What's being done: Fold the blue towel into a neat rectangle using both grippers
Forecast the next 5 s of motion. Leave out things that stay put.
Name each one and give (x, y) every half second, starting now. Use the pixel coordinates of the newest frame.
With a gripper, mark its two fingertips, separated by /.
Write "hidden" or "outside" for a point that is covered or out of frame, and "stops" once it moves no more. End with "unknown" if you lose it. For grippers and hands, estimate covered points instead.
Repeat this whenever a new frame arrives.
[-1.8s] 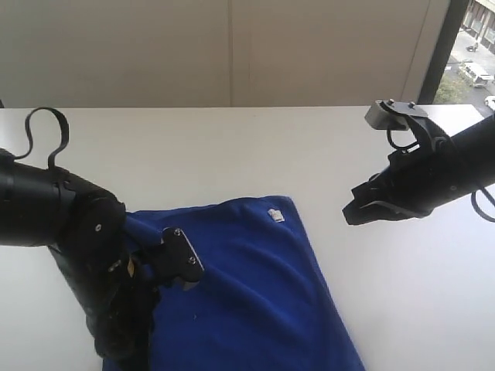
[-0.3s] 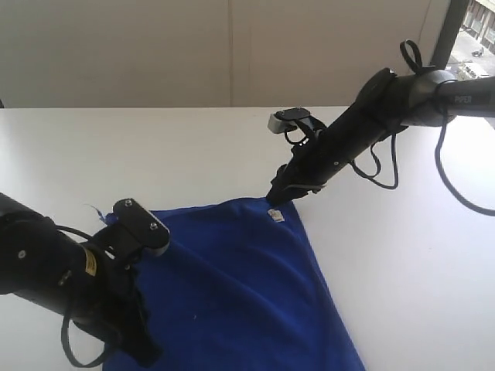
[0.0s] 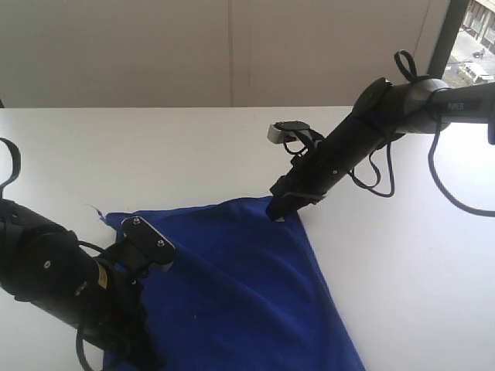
robot's left gripper: (139, 333)/(142, 335) (140, 334)/(142, 336) (140, 334)/(142, 336) (141, 333)/(143, 335) (142, 331)/(145, 333) (143, 331)/(145, 333) (143, 330)/(145, 332) (143, 331)/(145, 333) (150, 310)/(152, 312) (144, 231)/(146, 233) (141, 250)/(144, 251)
robot's right gripper: (268, 216)/(280, 212) (273, 216)/(276, 215) (273, 217)/(274, 216) (262, 213)/(270, 204) (269, 211)/(275, 203) (282, 207)/(282, 206) (288, 199)/(288, 198) (294, 192)/(295, 192) (285, 180)/(302, 163) (255, 197)/(255, 197) (263, 198)/(263, 198)

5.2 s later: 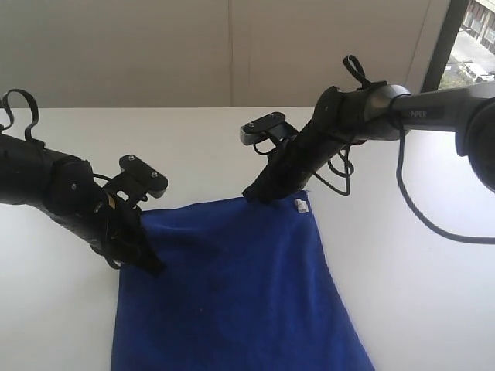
blue towel: (234, 287) (237, 284) (239, 284) (240, 284) (245, 281) stops
robot's left gripper: (141, 252)/(143, 253) (143, 242)/(145, 244) (137, 229)/(139, 230) (114, 241)/(117, 242) (75, 236)/(78, 237) (81, 222)/(83, 224) (137, 361)/(137, 369) (132, 344)/outside (135, 343)/outside (136, 340)/outside (136, 339)/outside
robot's right gripper: (264, 198)/(264, 198) (270, 196)/(270, 196) (271, 171)/(271, 171) (242, 226)/(242, 226) (266, 218)/(266, 218) (279, 158)/(279, 158) (356, 305)/(356, 298) (357, 351)/(350, 307) (357, 360)/(350, 317) outside/(351, 332) outside/(350, 340)

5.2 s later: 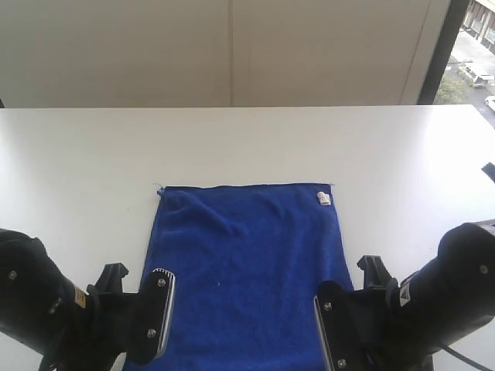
blue towel: (248, 278) (248, 279) (248, 281) (248, 281) (248, 267) (247, 258) (246, 246) (244, 242) stops
robot's left gripper: (136, 343)/outside (137, 345)/outside (136, 360)/(135, 367) (125, 340)/(124, 347) (137, 265)/(138, 272) (143, 212)/(144, 217) (166, 187)/(168, 190) (156, 196)/(162, 207) (114, 126)/(140, 152) (146, 160)/(148, 162) outside
robot's right gripper: outside/(349, 338) outside/(350, 346) (353, 369)/(352, 368) (360, 361)/(360, 359) (362, 263)/(363, 261) (331, 224)/(332, 222) (327, 188)/(328, 187) (317, 200)/(319, 197) (313, 172)/(337, 146) (392, 132)/(392, 131) (475, 212)/(476, 212)

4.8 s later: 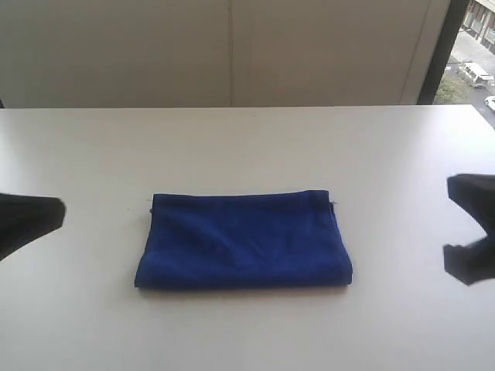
robot's left gripper: (54, 207)/(56, 210) outside (10, 334)/(12, 337) (12, 343)/(15, 345) (5, 327)/(8, 329) (2, 322)/(4, 324) outside outside outside stops
robot's right gripper: (454, 186)/(454, 185) (483, 246)/(483, 246) (468, 287)/(469, 287) (465, 299)/(465, 299) stops

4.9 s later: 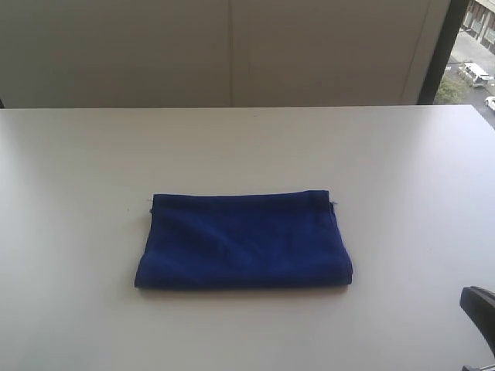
robot's right gripper: (466, 298)/(466, 298) (466, 298)/(466, 298) (466, 298)/(466, 298) (466, 298)/(466, 298) outside outside outside outside outside outside outside

